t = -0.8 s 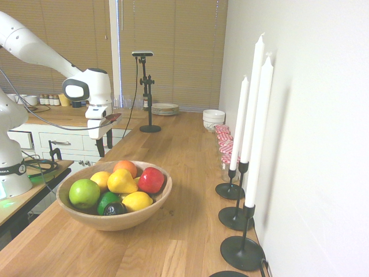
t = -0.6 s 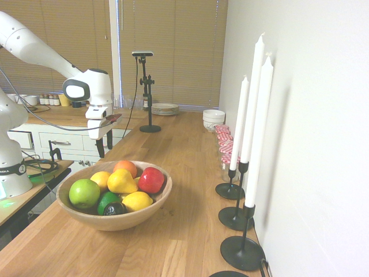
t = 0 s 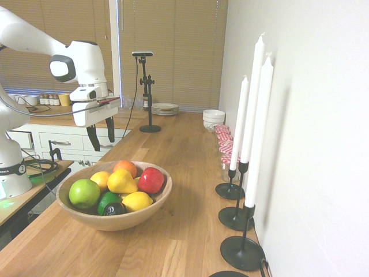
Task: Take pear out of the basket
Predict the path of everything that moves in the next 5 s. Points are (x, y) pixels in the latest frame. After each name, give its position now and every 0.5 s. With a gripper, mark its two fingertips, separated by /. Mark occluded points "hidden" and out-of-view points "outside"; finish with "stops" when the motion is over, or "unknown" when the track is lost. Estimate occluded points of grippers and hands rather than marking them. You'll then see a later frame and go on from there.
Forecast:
yellow pear: (122, 182) (122, 182) (122, 182) (121, 182) (120, 183) (120, 184) (128, 193) (135, 201) stops
robot gripper: (98, 151)/(112, 142) (92, 164)/(112, 151) (98, 180)/(119, 163) (105, 189)/(125, 171) (106, 189)/(123, 172) (106, 189)/(122, 171) (106, 180)/(121, 165) (107, 172)/(121, 161) (103, 177)/(119, 165) (106, 189)/(126, 173) (117, 203)/(138, 183)

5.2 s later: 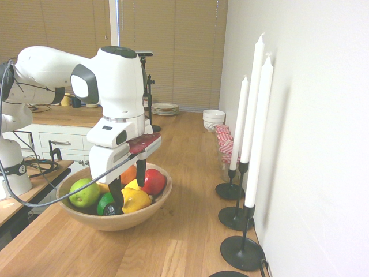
yellow pear: (135, 201) (135, 201) (137, 196) (144, 171) (152, 146) (154, 136) (154, 136) (152, 138) (147, 149) (151, 160) (153, 161)
robot gripper: (121, 207)/(141, 186) (122, 211)/(142, 191) (124, 209)/(144, 189) (135, 180)/(150, 165) (145, 152)/(156, 140) (150, 140)/(158, 131) (152, 139)/(157, 132) (150, 141)/(155, 134) (145, 153)/(150, 146) (149, 165)/(154, 156) (152, 167)/(156, 157)

